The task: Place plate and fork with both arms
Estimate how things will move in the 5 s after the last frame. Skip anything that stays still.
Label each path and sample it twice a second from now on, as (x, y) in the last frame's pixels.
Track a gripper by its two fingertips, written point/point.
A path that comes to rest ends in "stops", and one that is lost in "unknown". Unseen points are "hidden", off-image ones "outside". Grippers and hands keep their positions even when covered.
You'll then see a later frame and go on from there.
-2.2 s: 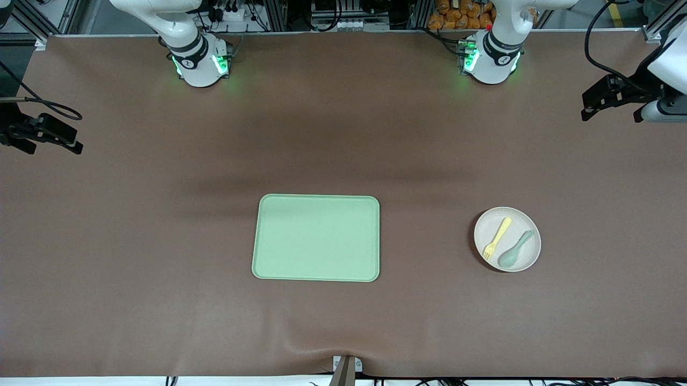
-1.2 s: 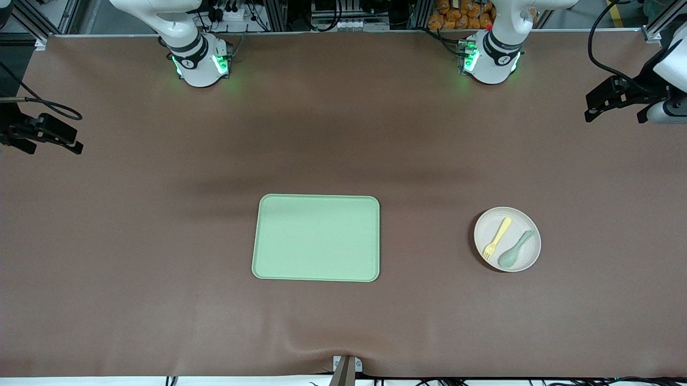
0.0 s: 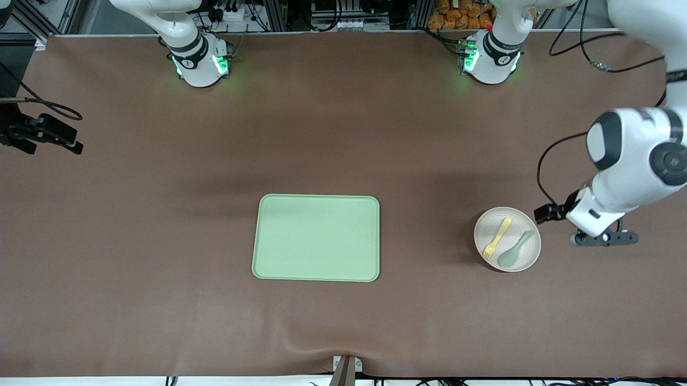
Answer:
round beige plate: (508, 239) (508, 239) (508, 239) (508, 239) (508, 239) (508, 239) (508, 239) (505, 246) (499, 251) (493, 252) (483, 252)
yellow fork: (497, 238) (497, 238) (497, 238) (497, 238) (497, 238) (497, 238) (497, 238) (493, 245) (489, 252) (484, 254) (475, 254)
pale green spoon: (515, 250) (515, 250) (515, 250) (515, 250) (515, 250) (515, 250) (515, 250) (514, 254) (511, 257) (505, 257) (495, 257)
robot's left gripper: (539, 220)/(573, 218) (533, 244)/(564, 243) (533, 249)/(555, 249) (533, 251)/(550, 251) (534, 251)/(548, 250) (532, 250)/(544, 250) (531, 250)/(542, 250) (531, 250)/(538, 250) (529, 250)/(532, 250) (522, 248)/(524, 248) (516, 248)/(518, 248)

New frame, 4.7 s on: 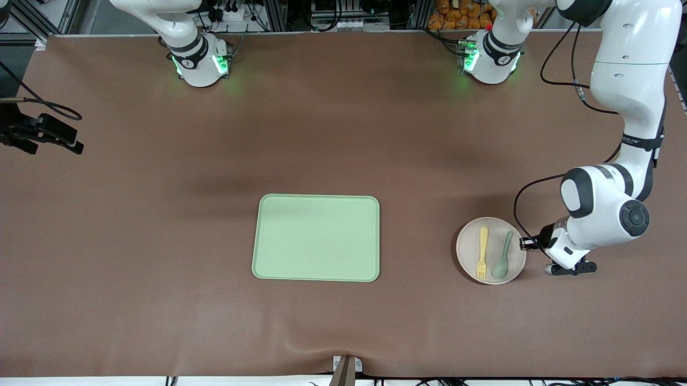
round beige plate: (491, 251) (478, 252) (456, 252) (403, 246) (360, 238) (347, 239) (338, 240) stops
yellow fork: (482, 253) (470, 255) (447, 255) (395, 249) (354, 243) (341, 244) (333, 244) stops
pale green spoon: (502, 256) (490, 257) (469, 256) (417, 249) (374, 241) (360, 242) (350, 243) stops
robot's left gripper: (521, 247)/(523, 247) (512, 249)/(513, 248) (487, 245)/(488, 244) (436, 236)/(437, 236) (392, 226)/(393, 225) (367, 227)/(369, 227) (366, 230)/(367, 230) (357, 234)/(371, 231) (366, 233)/(394, 226) (417, 209)/(451, 203) (493, 168)/(533, 166)
robot's right gripper: (37, 150)/(80, 150) (37, 150)/(80, 150) (36, 150)/(79, 150) (35, 150)/(78, 150) (34, 150)/(77, 150) (31, 149)/(73, 150) (31, 150)/(73, 151) (31, 150)/(74, 151) (68, 167)/(108, 166) (140, 193)/(177, 191) (203, 216)/(237, 219)

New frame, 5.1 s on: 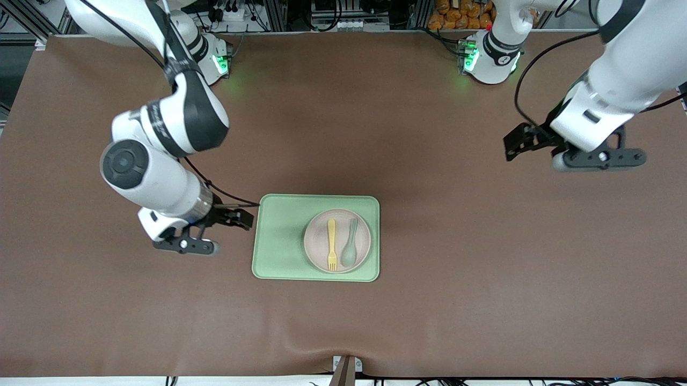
yellow fork: (333, 244) (333, 244) (333, 244) (333, 244) (333, 244) (333, 244) (333, 244) (330, 245) (319, 249) (308, 253) (293, 252)
robot's left gripper: (509, 157)/(550, 157) (556, 144)/(600, 145) (560, 138)/(604, 139) (560, 138)/(603, 138) (559, 138)/(603, 138) (559, 138)/(603, 138) (559, 138)/(603, 138) (559, 138)/(603, 138) (564, 137)/(608, 136) stops
robot's right gripper: (212, 223)/(246, 226) (267, 239)/(298, 242) (290, 244)/(316, 245) (306, 241)/(327, 242) (316, 240)/(334, 241) (321, 240)/(337, 241) (324, 239)/(338, 239) (329, 240)/(334, 240) (332, 240)/(335, 240) (321, 241)/(323, 241) (288, 248)/(291, 247)

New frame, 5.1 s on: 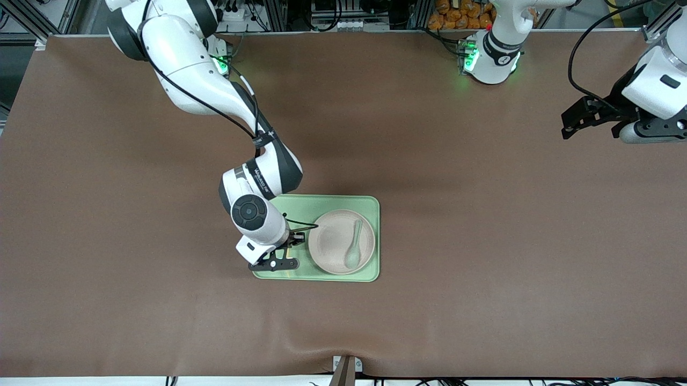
robot's left gripper: (565, 136)/(610, 134) (564, 136)/(609, 134) (550, 133)/(596, 133) (548, 133)/(593, 133) (549, 133)/(595, 133) (551, 132)/(597, 132) (553, 129)/(600, 130) (555, 126)/(602, 127) (556, 126)/(603, 126) (558, 127)/(605, 127) (564, 129)/(611, 127)
robot's right gripper: (286, 245)/(288, 245) (283, 240)/(285, 240) (281, 239)/(287, 239) (272, 240)/(297, 238) (238, 241)/(270, 242) (178, 238)/(213, 240) (108, 212)/(146, 212) (57, 175)/(96, 176) (65, 145)/(105, 145) (43, 159)/(87, 160) (41, 156)/(85, 157)

